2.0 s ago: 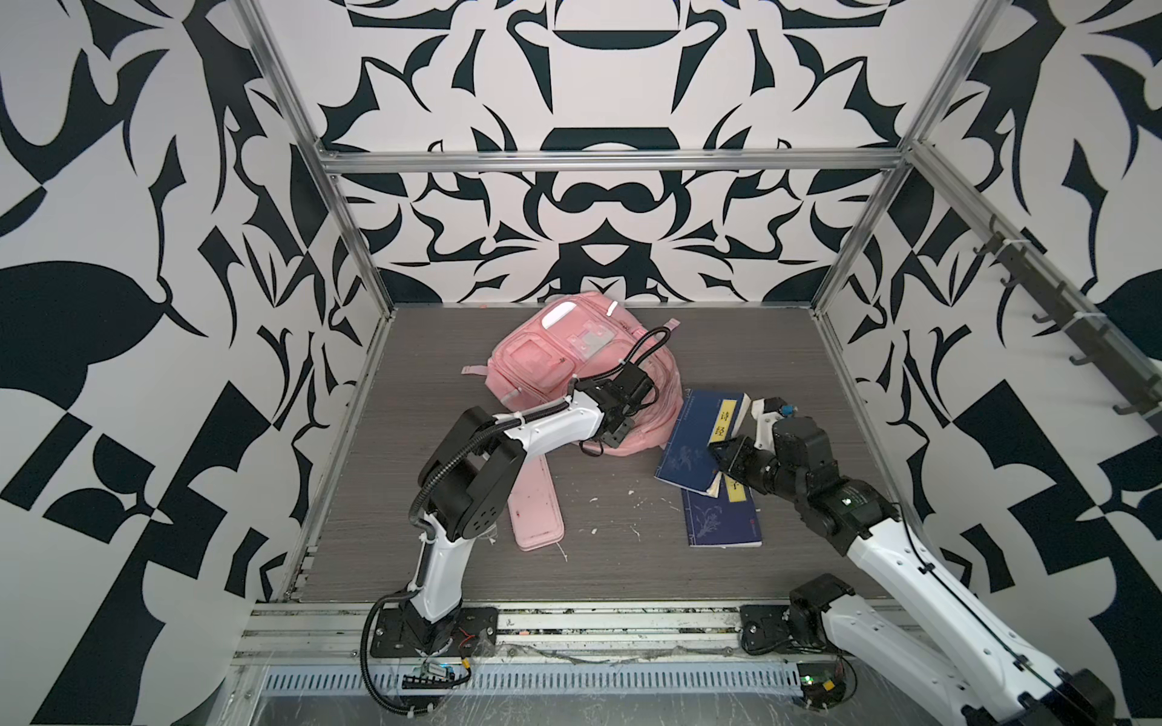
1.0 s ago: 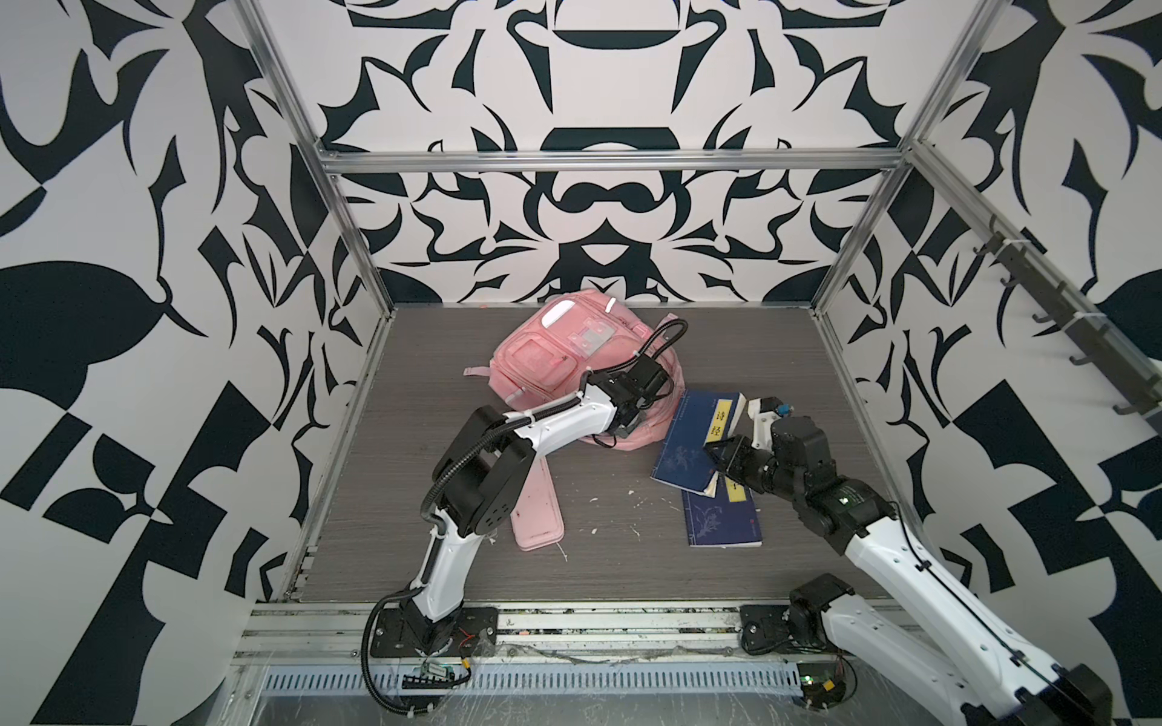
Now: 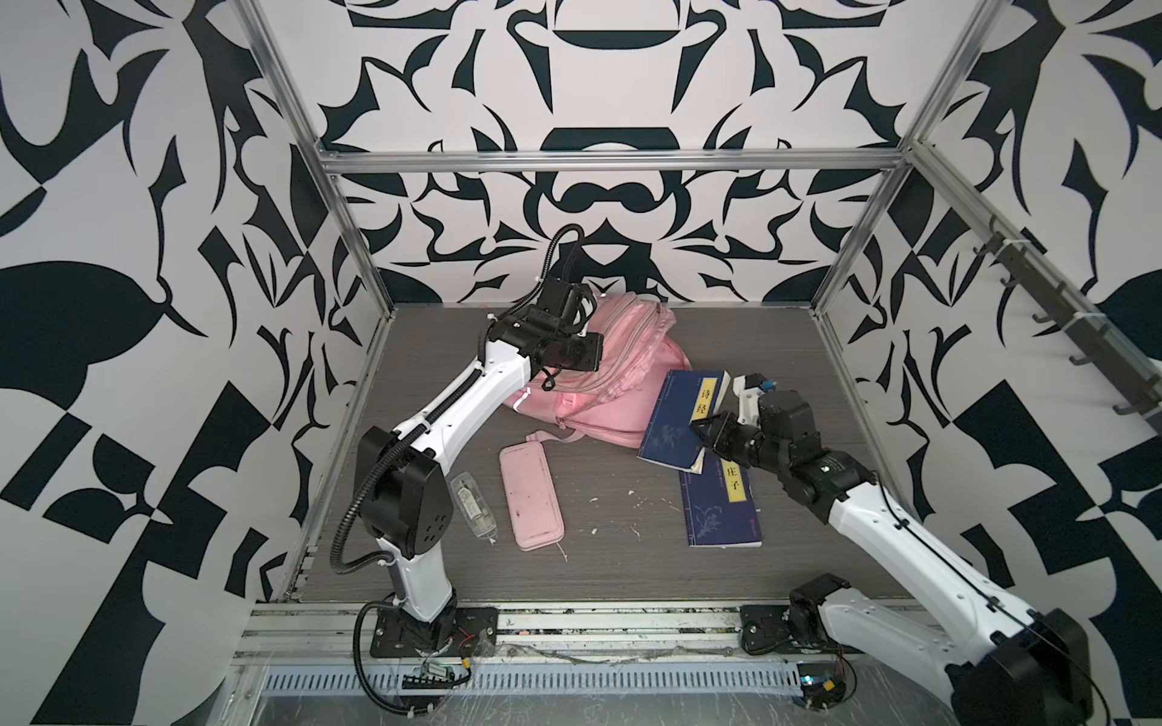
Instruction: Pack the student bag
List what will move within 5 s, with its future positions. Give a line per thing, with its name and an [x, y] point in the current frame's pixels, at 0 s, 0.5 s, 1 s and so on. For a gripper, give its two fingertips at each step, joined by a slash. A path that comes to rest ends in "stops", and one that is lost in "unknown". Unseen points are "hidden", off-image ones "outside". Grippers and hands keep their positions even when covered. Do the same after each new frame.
blue book with yellow label: [685, 419] [654, 393] [635, 378] hidden hidden hidden hidden hidden hidden hidden hidden
robot's left gripper: [595, 353]/[597, 353] [584, 359]/[585, 359] [586, 358]/[587, 358] [587, 358]/[588, 358] [586, 358]/[587, 357] [584, 356]/[585, 356] [589, 366]/[590, 366] [606, 390]/[611, 390] [609, 401]/[629, 400] [632, 473]/[652, 474] [655, 499]/[675, 500]
robot's right gripper: [692, 424]/[694, 425] [660, 395]/[662, 396] [615, 372]/[616, 374] [579, 374]/[580, 376] [574, 368]/[590, 380] [595, 371]/[620, 382] [654, 403]/[680, 413] [703, 447]/[733, 457] [716, 473]/[747, 483] [721, 483]/[749, 493] [724, 489]/[749, 499]

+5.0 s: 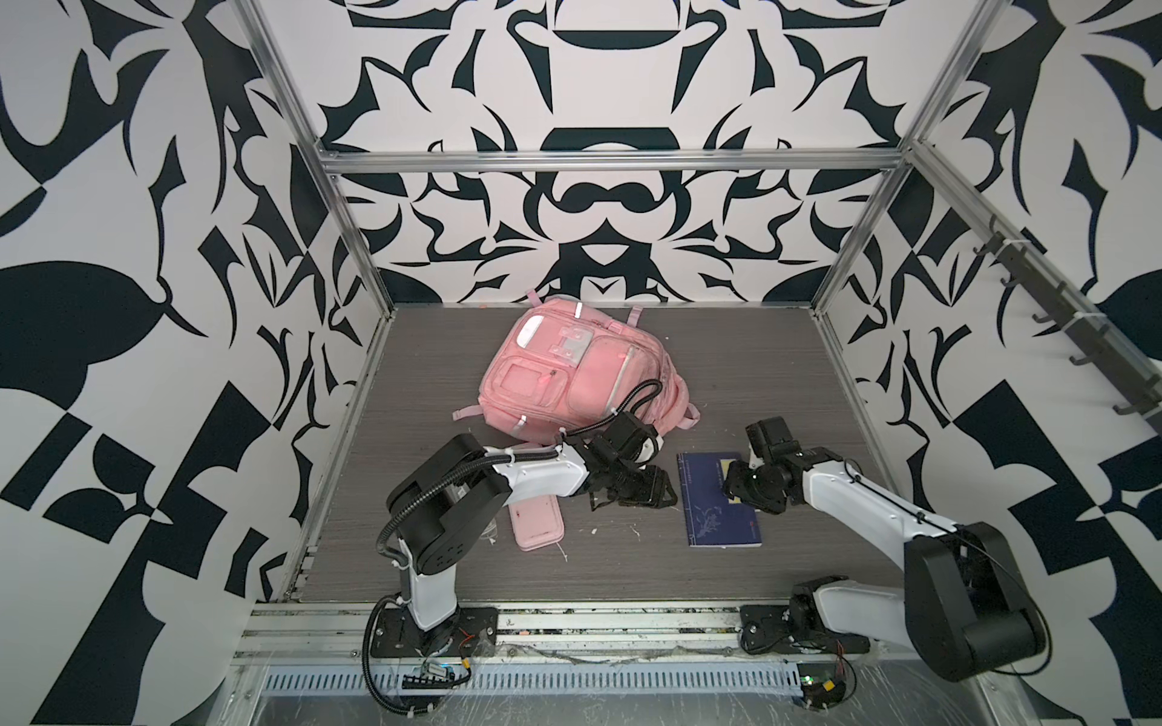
blue book with yellow label: [719, 497] [701, 497] [697, 499] [696, 498] [695, 493] [695, 484] [689, 449] [681, 452] [678, 445] stops
robot's left gripper: [655, 499]/[675, 500] [653, 504]/[675, 502] [658, 502]/[680, 499] [660, 501]/[682, 497] [674, 496]/[685, 495] [682, 487]/[685, 487] [672, 453]/[674, 453] [661, 453]/[662, 453] [659, 446]/[660, 446] stops
robot's right gripper: [724, 489]/[749, 499] [713, 493]/[732, 500] [712, 500]/[732, 507] [719, 499]/[726, 501] [717, 497]/[724, 499] [706, 490]/[731, 498] [701, 445]/[728, 454] [689, 441]/[710, 448] [678, 447]/[693, 456] [681, 446]/[686, 450] [684, 449]/[685, 450]

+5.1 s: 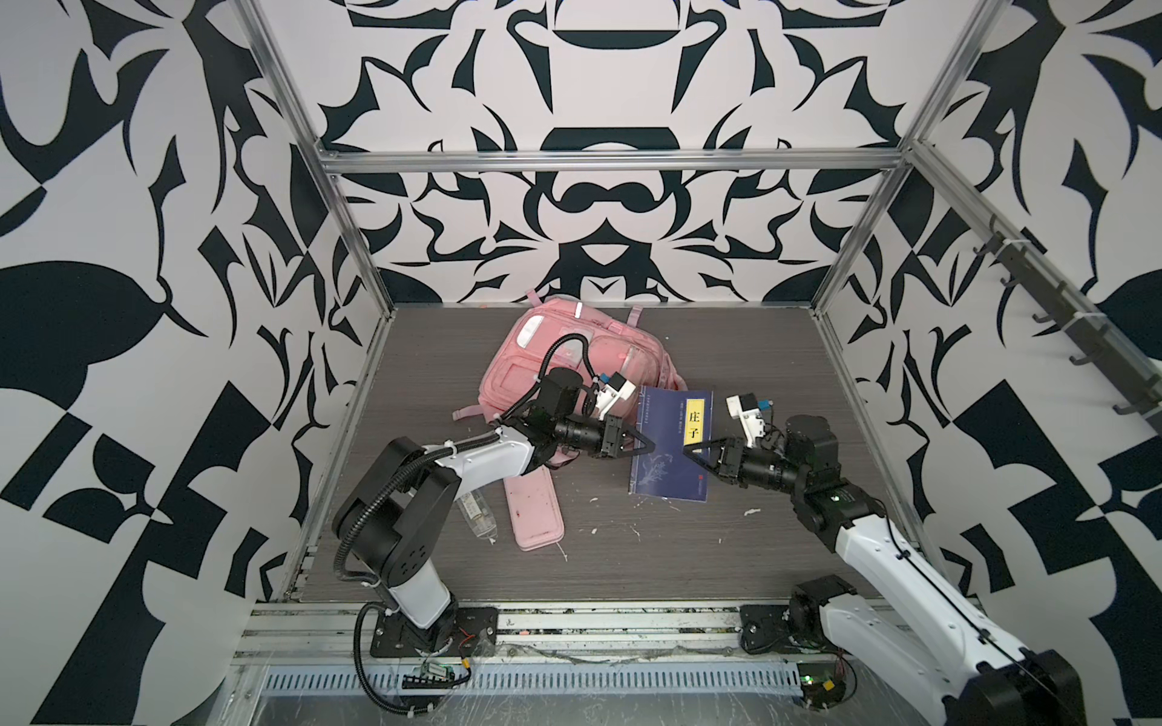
pink backpack: [583, 376] [583, 376] [583, 376] [583, 376] [588, 377] [597, 380] [603, 383] [603, 389] stops
blue book with yellow label: [672, 443] [690, 439] [706, 443] [708, 443] [707, 441] [704, 438] [696, 428] [679, 409] [668, 397] hidden hidden
robot's left gripper: [651, 447]/[652, 447] [637, 441]/[646, 441] [611, 407]/[628, 413] [608, 415]/[628, 430] [613, 411]/[620, 417] [615, 394]/[617, 395] [625, 376]/[626, 377] [598, 380]/[600, 380] [591, 374]/[592, 374] stops
robot's right gripper: [685, 449]/[685, 450] [701, 443]/[703, 445] [716, 448]/[719, 449] [717, 447]/[720, 449] [716, 447]/[718, 448] [714, 445]/[716, 446] [708, 432]/[710, 434] [691, 416]/[693, 418] [649, 400]/[650, 402] [600, 385]/[601, 386] [573, 386]/[576, 389]

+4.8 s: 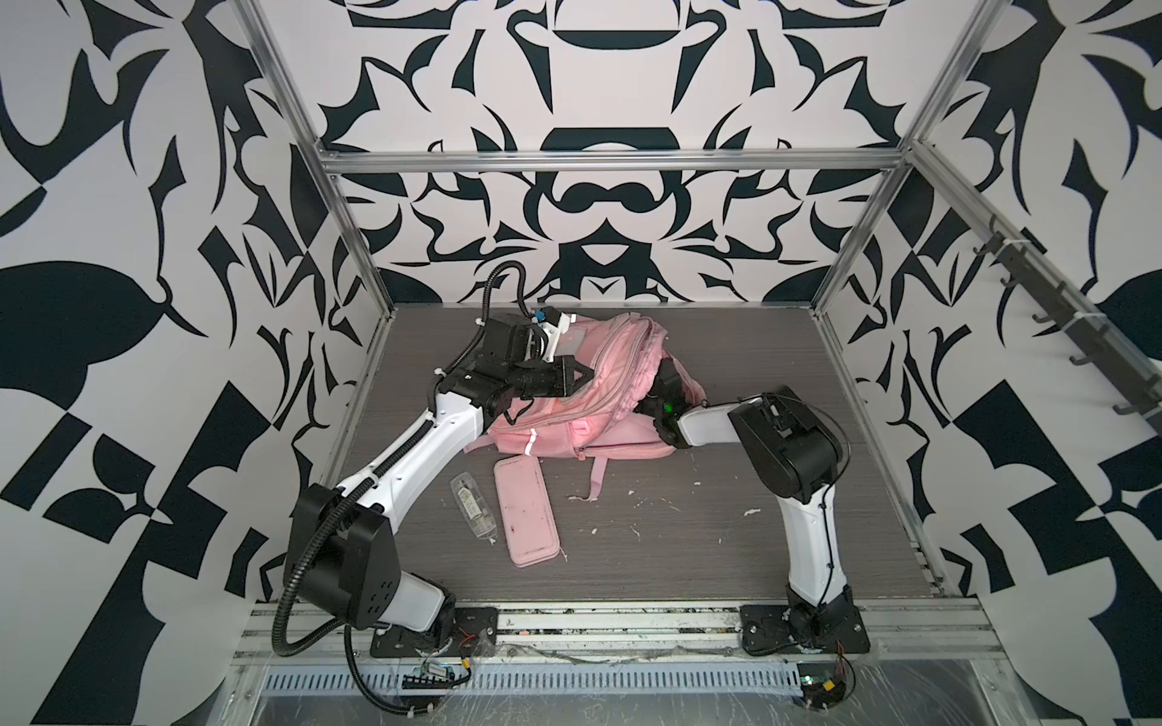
robot's left gripper: [590, 373]/[591, 373] [584, 373]/[585, 373] [582, 374]/[583, 374] [582, 378]/[583, 378] [614, 385]/[615, 385] [622, 409]/[641, 409] [588, 436]/[614, 437] [560, 467]/[585, 457] stops
robot's right gripper: [579, 382]/[579, 384] [575, 385]/[588, 394] [585, 391]/[597, 396] [591, 403]/[604, 408] [658, 428]/[673, 432] [680, 457]/[693, 459] [643, 472]/[657, 471] [603, 475]/[617, 473] [585, 475]/[597, 474] stops

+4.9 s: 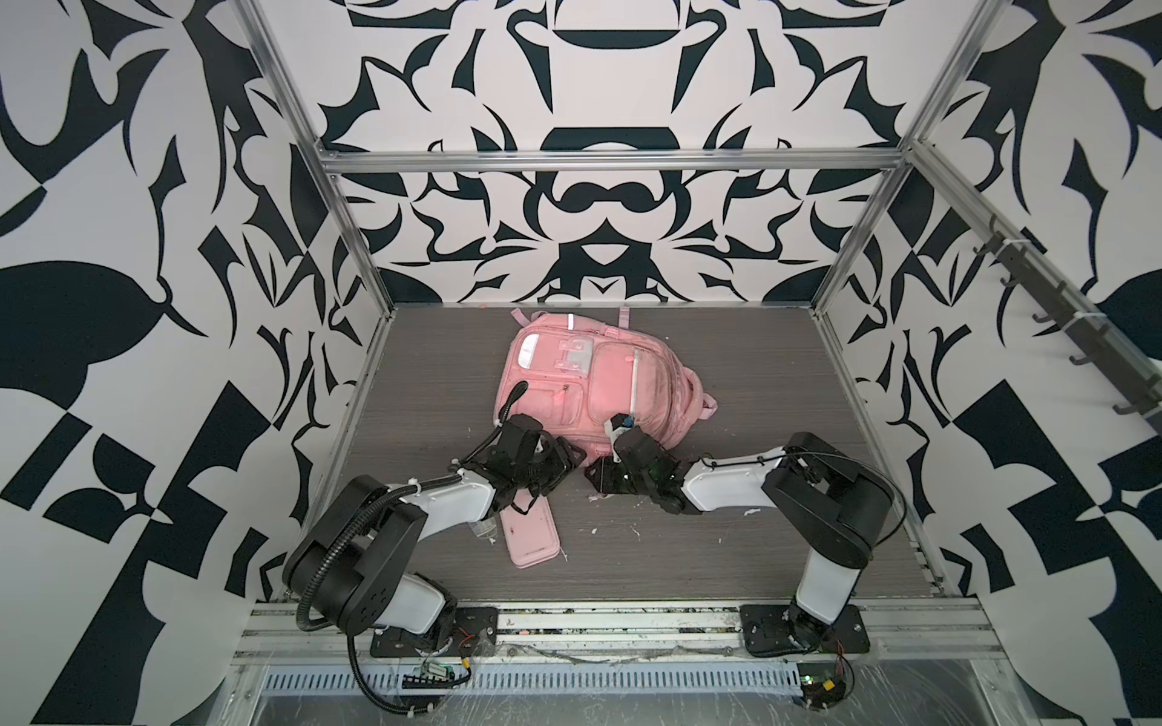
robot's left gripper: [566, 470]/[584, 454] [564, 472]/[582, 456] [563, 463]/[578, 448] [565, 450]/[569, 447] [539, 436]/[541, 434] [537, 436]/[541, 432] [539, 414]/[552, 398] [549, 453]/[567, 437] [570, 466]/[583, 456] [578, 457]/[579, 456] [569, 449]/[571, 448]
robot's right gripper: [587, 472]/[595, 472] [584, 472]/[588, 472] [593, 477]/[595, 478] [605, 475]/[607, 475] [637, 479]/[639, 479] [645, 477]/[647, 477] [618, 480]/[619, 480] [604, 483]/[606, 483] [588, 483]/[589, 483] [592, 482]/[594, 481] [648, 462]/[650, 462]

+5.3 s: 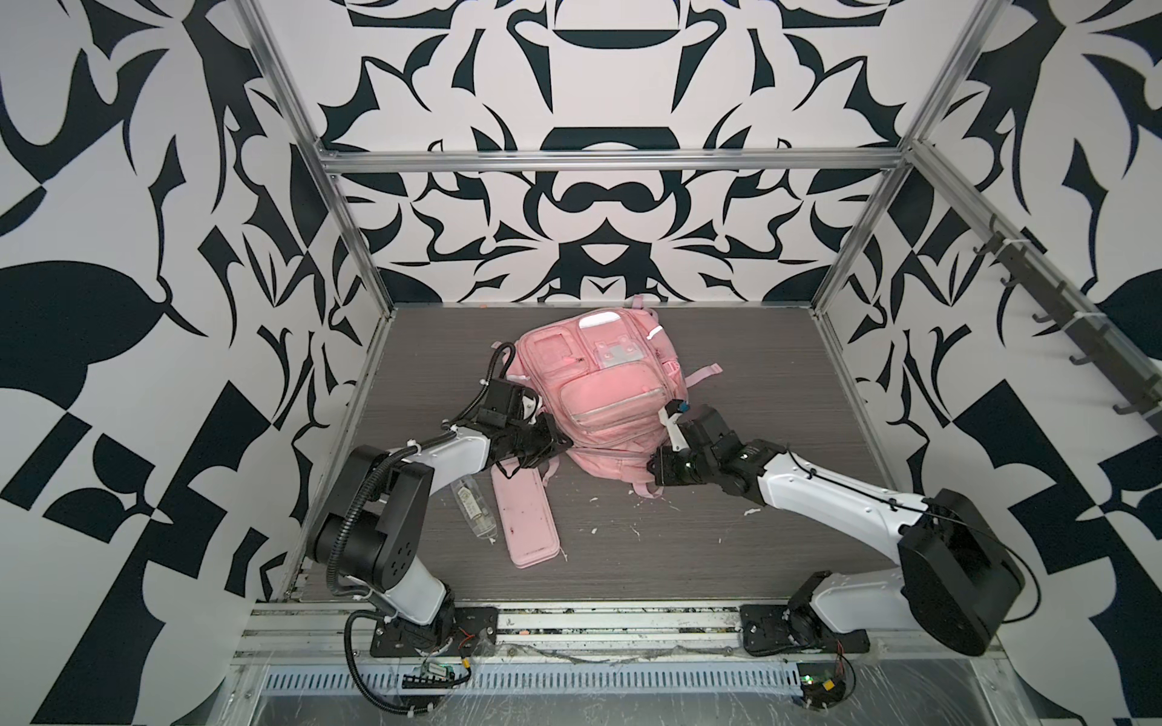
pink backpack: [601, 390] [634, 388] [642, 387] [642, 387] [639, 388] [631, 396] [629, 396] [626, 396] [629, 395] stops
robot's left gripper: [569, 443]/[570, 442] [560, 421]/[575, 406] [556, 447]/[572, 431] [570, 449]/[579, 441] [576, 443]/[577, 442] [551, 430]/[552, 429] [544, 420]/[558, 406] [561, 446]/[578, 432] [582, 462]/[599, 446] [600, 456]/[605, 451] [577, 436]/[577, 435]
robot's right gripper: [650, 466]/[652, 466] [615, 474]/[617, 474] [585, 475]/[587, 474] [578, 475]/[579, 475] [595, 473]/[597, 473] [642, 475]/[643, 475] [623, 482]/[625, 482] [604, 472]/[606, 471] [613, 476]/[615, 476] [629, 476]/[630, 476] [641, 468]/[643, 467]

